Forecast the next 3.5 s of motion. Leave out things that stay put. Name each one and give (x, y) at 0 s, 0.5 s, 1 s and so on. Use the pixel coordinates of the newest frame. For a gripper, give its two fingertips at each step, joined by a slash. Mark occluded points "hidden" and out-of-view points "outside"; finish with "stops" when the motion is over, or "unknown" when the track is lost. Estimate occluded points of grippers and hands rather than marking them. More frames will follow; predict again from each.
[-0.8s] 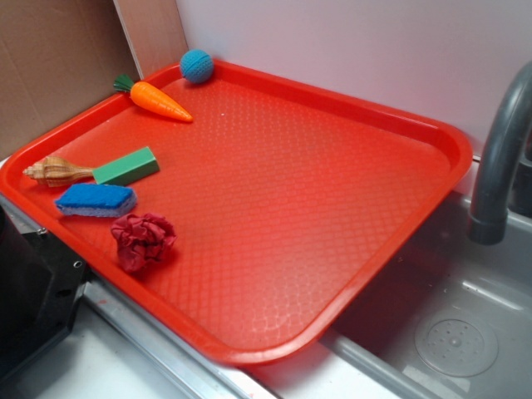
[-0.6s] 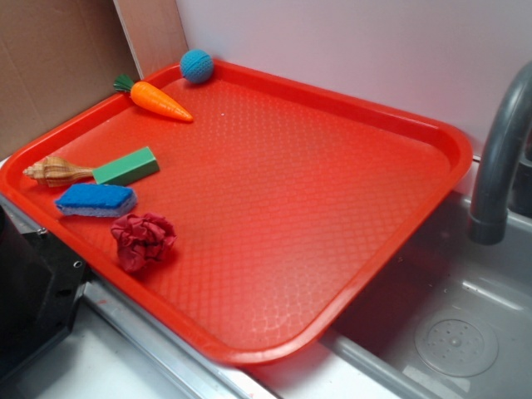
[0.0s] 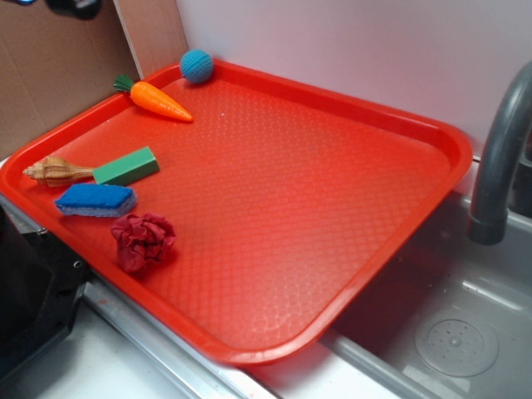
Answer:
orange toy carrot: (153, 98) (153, 98) (153, 98) (153, 98) (152, 100) (155, 86) (139, 29) (136, 16)
robot's right gripper: (35, 2)/(87, 12) (63, 29)/(126, 29) (71, 38)/(134, 37) (104, 74)/(161, 62) (130, 111)/(179, 93) (135, 115)/(173, 103) (125, 41)/(168, 39) (149, 6)/(188, 4)

